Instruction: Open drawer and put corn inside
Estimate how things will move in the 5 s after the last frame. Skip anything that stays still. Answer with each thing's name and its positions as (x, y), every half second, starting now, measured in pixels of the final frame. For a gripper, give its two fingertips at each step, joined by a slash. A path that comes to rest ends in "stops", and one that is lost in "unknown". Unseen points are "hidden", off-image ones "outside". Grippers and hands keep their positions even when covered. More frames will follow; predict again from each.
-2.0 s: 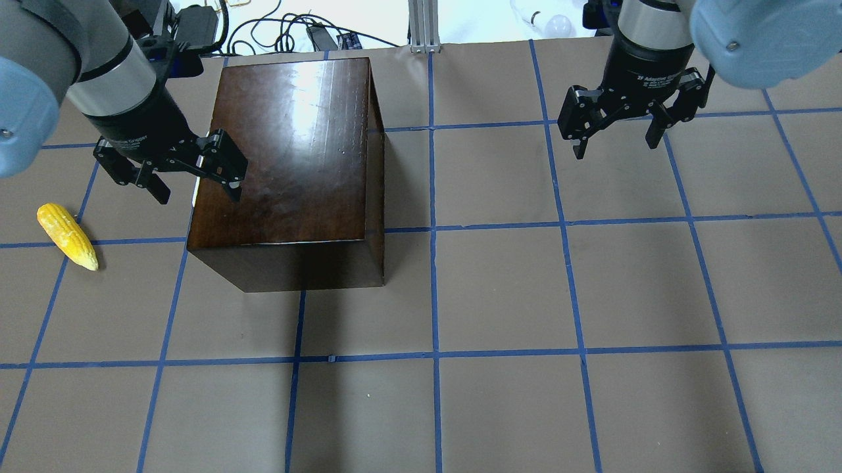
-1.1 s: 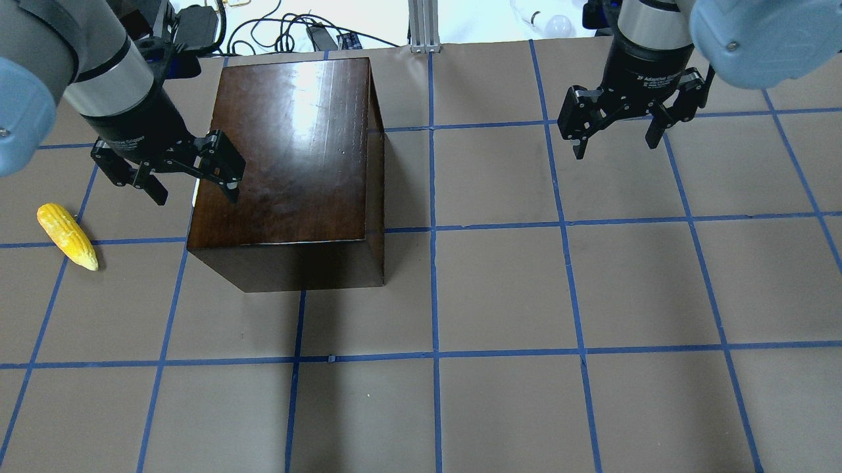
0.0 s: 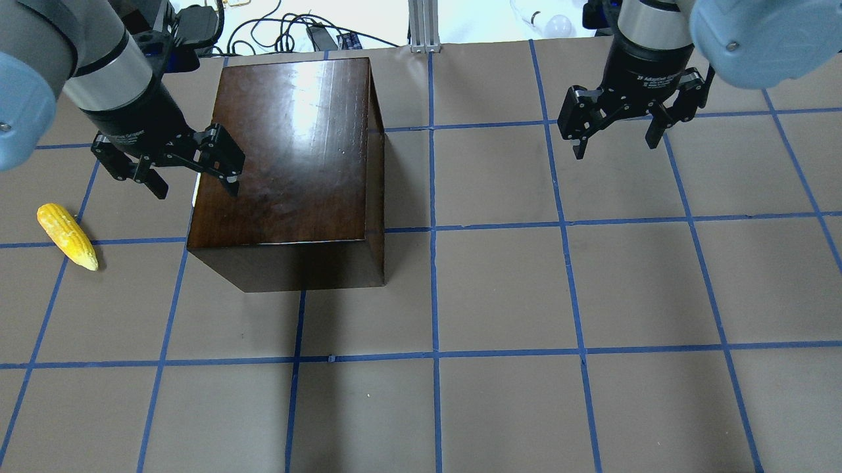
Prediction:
robot's left gripper: (169, 194)/(234, 191) (168, 184)/(232, 180) (128, 164)/(190, 155) (91, 156)/(151, 148) (92, 160)/(143, 150) (127, 161)/(170, 150) (151, 163)/(190, 151) (166, 167)/(202, 158) (174, 176)/(209, 167) (182, 187)/(216, 178) (181, 188)/(216, 179)

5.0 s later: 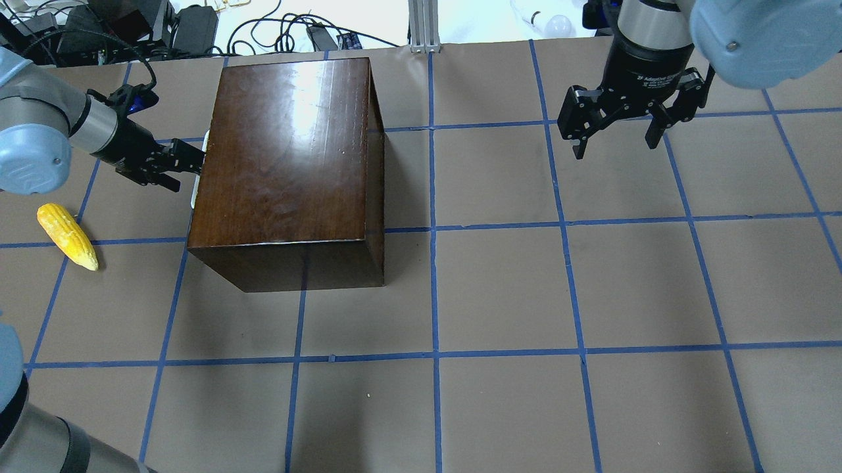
wooden drawer with white handle: (270, 172) (267, 172) (264, 172) (260, 172) (250, 173) (242, 173) (234, 175) (229, 175) (224, 175) (215, 176) (209, 176)
robot's left gripper: (181, 188)/(215, 178) (177, 188)/(211, 179) (173, 188)/(208, 179) (168, 188)/(202, 179) (155, 190)/(189, 180) (149, 192)/(184, 183) (139, 192)/(174, 182) (131, 187)/(167, 179) (126, 187)/(162, 180) (115, 188)/(152, 181) (108, 189)/(146, 182)

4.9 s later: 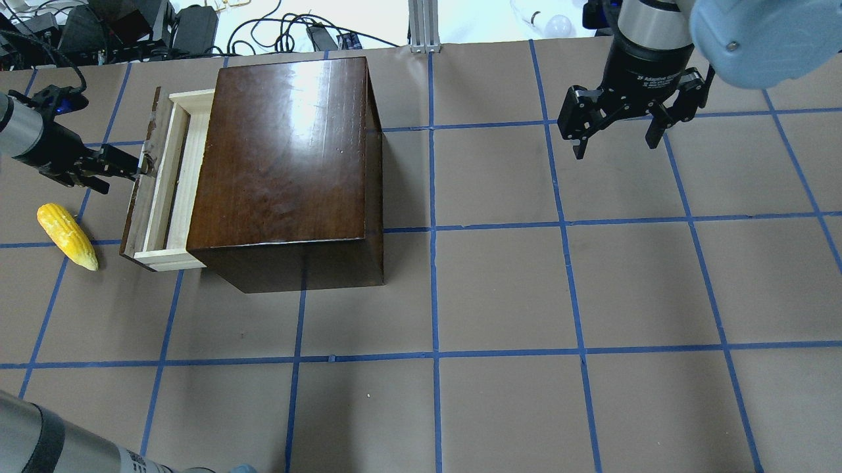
robot's left gripper: (109, 189)/(147, 182) (104, 184)/(142, 178) (98, 185)/(136, 180) (89, 186)/(128, 182) (58, 179)/(101, 172) (21, 188)/(67, 172) (26, 210)/(70, 187) (35, 231)/(79, 207) (41, 241)/(84, 217) (56, 241)/(84, 226) (54, 226)/(67, 219)

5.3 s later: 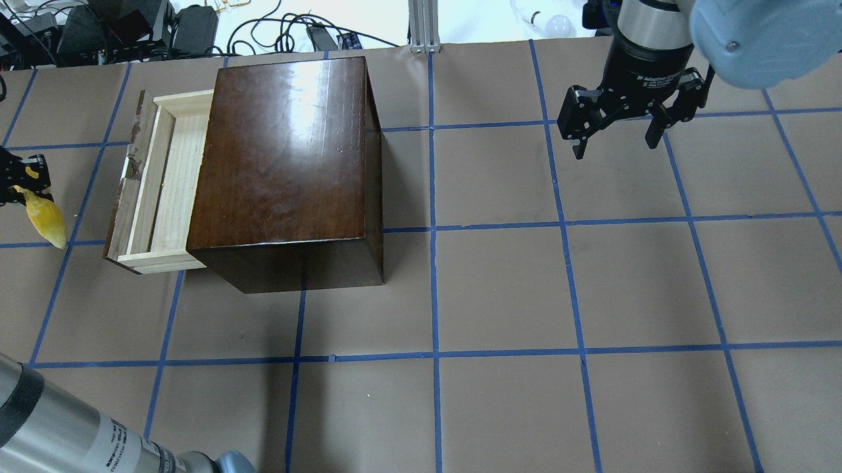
yellow corn cob: (42, 212) (20, 170) (62, 137) (116, 138) (145, 145) (159, 156) (174, 166) stops
robot's left gripper: (34, 207)/(49, 200) (10, 159)/(26, 155) (59, 125)/(74, 122) (117, 125)/(132, 124) (154, 150)/(167, 149) (166, 157)/(179, 156) (165, 158)/(187, 156) (144, 144)/(193, 140) (121, 118)/(176, 109) (160, 110)/(220, 102) (175, 132)/(237, 126)

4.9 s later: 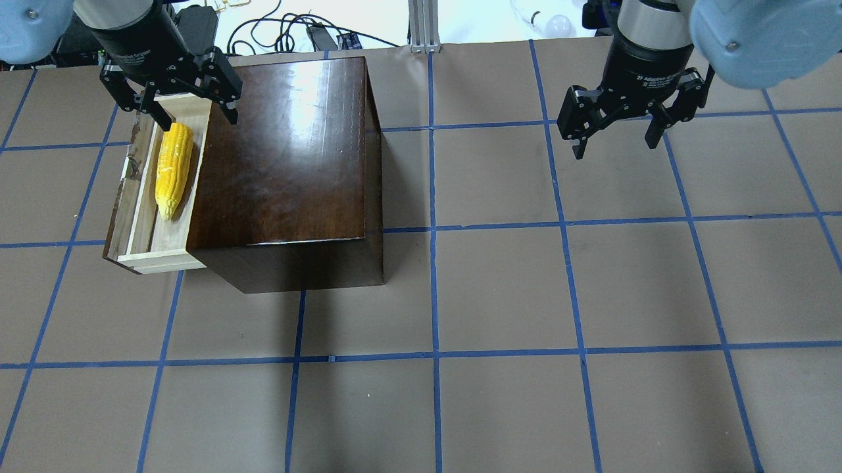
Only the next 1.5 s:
robot's left gripper: (173, 128)/(234, 121) (191, 145)/(254, 140) stops

